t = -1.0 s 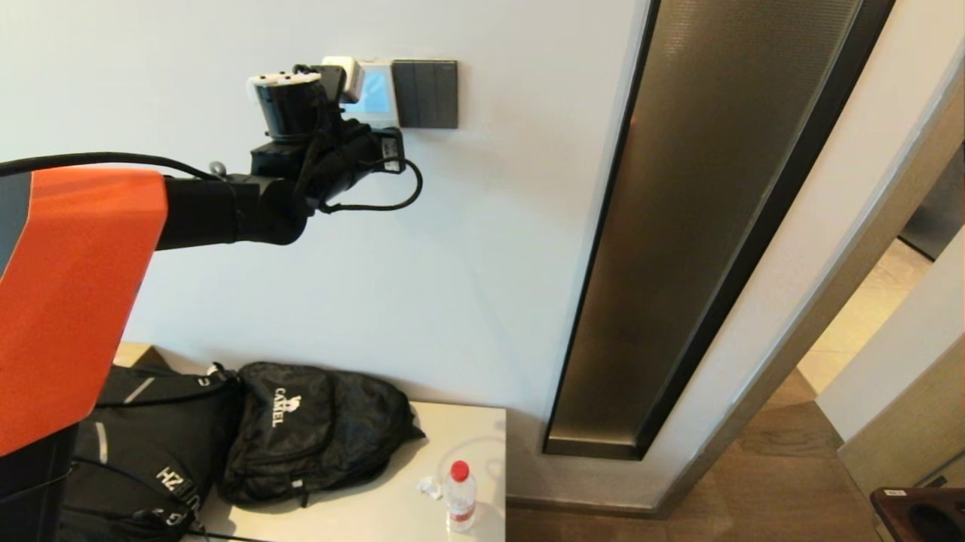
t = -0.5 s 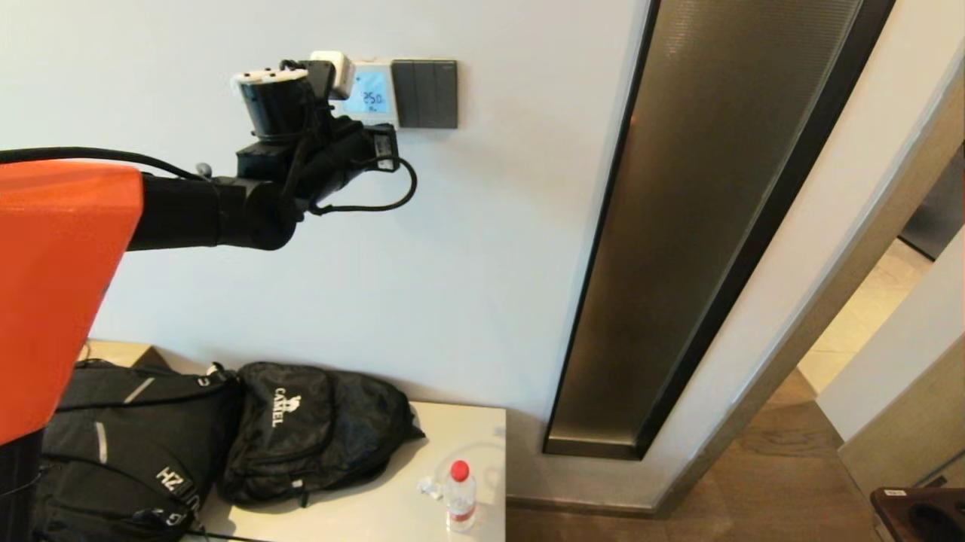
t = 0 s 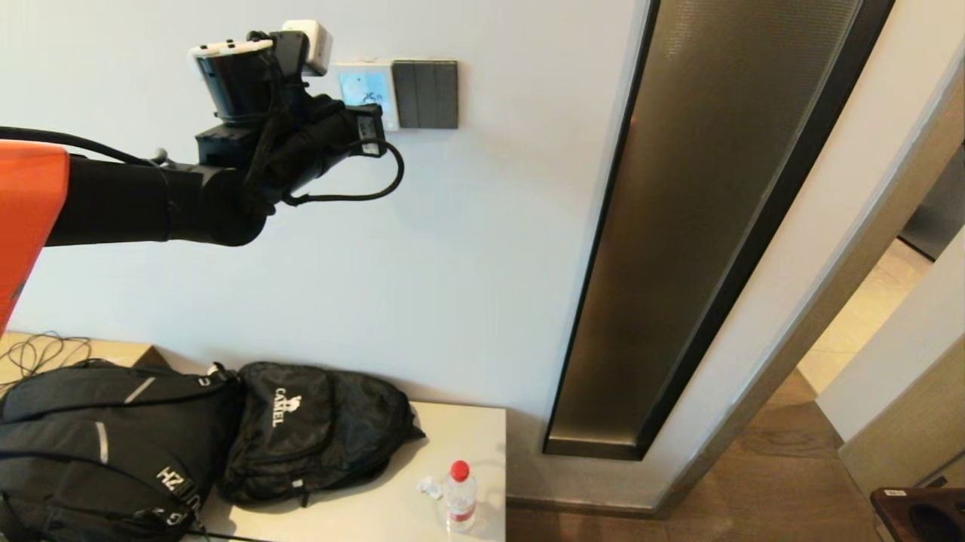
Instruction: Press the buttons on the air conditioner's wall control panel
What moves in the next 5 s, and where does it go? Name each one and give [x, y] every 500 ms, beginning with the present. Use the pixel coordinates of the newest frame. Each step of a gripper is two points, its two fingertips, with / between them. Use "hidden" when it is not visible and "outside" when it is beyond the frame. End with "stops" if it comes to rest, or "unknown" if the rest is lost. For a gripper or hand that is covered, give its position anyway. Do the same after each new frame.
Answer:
robot's left gripper: [380, 105]/[382, 105] [393, 118]/[394, 118] [399, 127]/[400, 127] [393, 127]/[394, 127] [374, 160]/[375, 160] [245, 243]/[247, 243] [27, 317]/[29, 317] [51, 520]/[53, 521] [53, 536]/[55, 536] outside outside

